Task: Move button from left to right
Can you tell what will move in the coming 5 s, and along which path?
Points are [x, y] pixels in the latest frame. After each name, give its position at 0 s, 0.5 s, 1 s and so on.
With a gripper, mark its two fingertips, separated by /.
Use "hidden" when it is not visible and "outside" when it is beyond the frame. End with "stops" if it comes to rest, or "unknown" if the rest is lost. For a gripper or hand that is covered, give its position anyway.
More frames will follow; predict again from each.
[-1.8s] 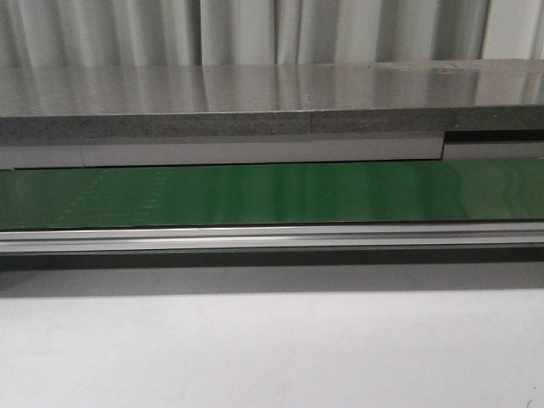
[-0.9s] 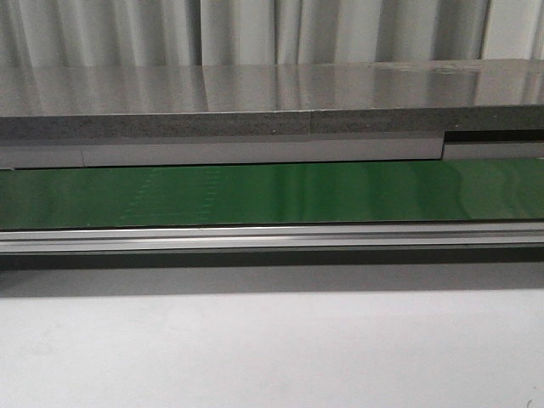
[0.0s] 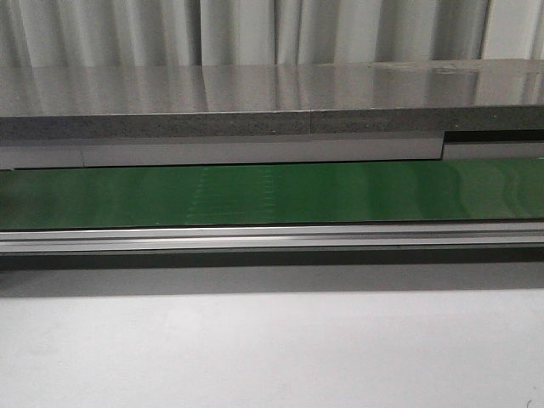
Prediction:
black push button with yellow cap: hidden hidden [2, 183] [26, 183] [53, 184] [89, 183] [126, 183] [160, 182] [193, 181] [230, 180] [270, 180]

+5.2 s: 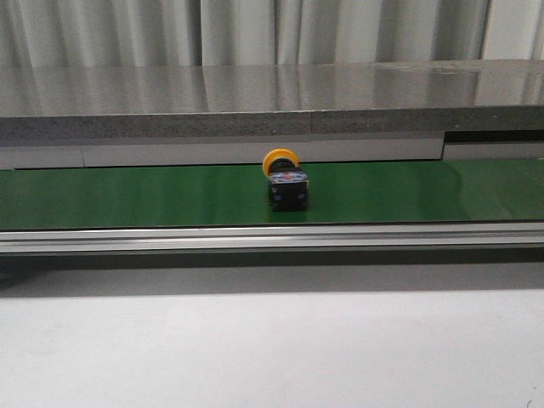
black push button with yellow cap: [286, 179] [322, 178] [359, 178] [398, 177] [445, 156] [505, 104] hidden hidden hidden hidden hidden
robot's right gripper: outside outside [437, 106]/[500, 118] [380, 146]/[431, 146] [401, 188]/[436, 182] [485, 115]/[525, 110] outside outside outside outside outside

